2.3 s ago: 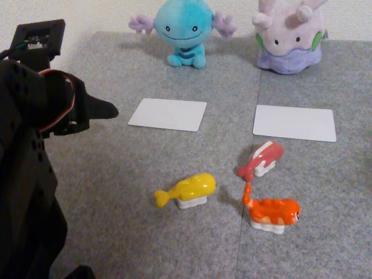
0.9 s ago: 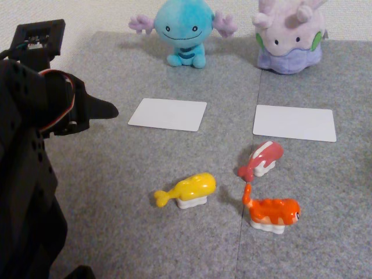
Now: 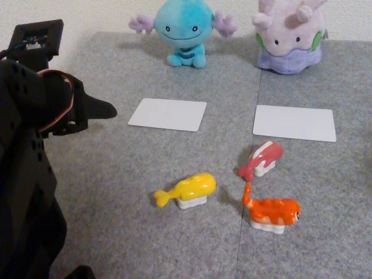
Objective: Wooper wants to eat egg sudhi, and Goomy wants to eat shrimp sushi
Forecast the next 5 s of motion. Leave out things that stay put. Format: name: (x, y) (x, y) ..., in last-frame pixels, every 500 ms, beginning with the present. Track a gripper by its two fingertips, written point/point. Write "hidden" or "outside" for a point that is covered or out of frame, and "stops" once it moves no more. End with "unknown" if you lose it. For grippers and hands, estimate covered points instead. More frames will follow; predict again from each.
yellow egg sushi figure: (188, 191) (188, 191) (188, 191) (188, 191) (188, 191) (186, 190) (179, 188) (173, 186) (166, 180) (145, 66) (156, 72)
gripper: (65, 128)/(102, 123) (65, 127)/(101, 122) (76, 66)/(115, 57) (127, 78)/(171, 61) (168, 136)/(212, 143) (175, 180)/(211, 194) (178, 188)/(208, 200) (178, 185)/(187, 189) (173, 187)/(179, 190) (156, 63)/(163, 63) (158, 82)/(164, 82)

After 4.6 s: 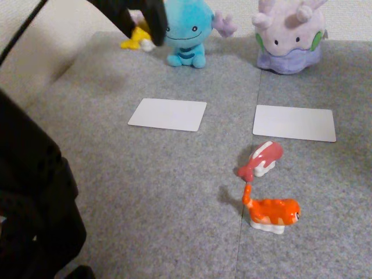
yellow egg sushi figure: (140, 38) (160, 80) (164, 97) (166, 110) stops
orange shrimp sushi figure: (271, 212) (271, 212) (271, 212) (271, 212) (271, 212) (271, 212) (271, 212) (271, 212) (269, 208) (264, 200) (260, 193)
gripper: (146, 48)/(153, 48) (161, 95)/(167, 94) (163, 121)/(171, 121) (161, 86)/(205, 84) (157, 21)/(218, 9) (213, 121)/(285, 138) (258, 192)/(311, 240) (248, 158)/(292, 197) (263, 187)/(304, 231) (261, 202)/(290, 234) (263, 202)/(271, 211)

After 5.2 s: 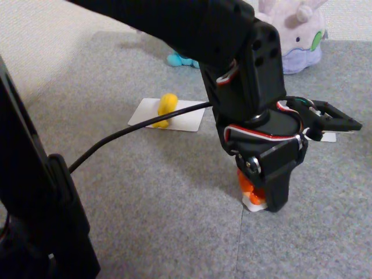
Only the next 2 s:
orange shrimp sushi figure: (258, 190) (270, 150) (281, 110) (290, 93) (293, 109)
gripper: (261, 199)/(267, 205) (248, 143)/(254, 147) (274, 60)/(280, 62) (292, 106)/(298, 107) (292, 116)/(320, 119)

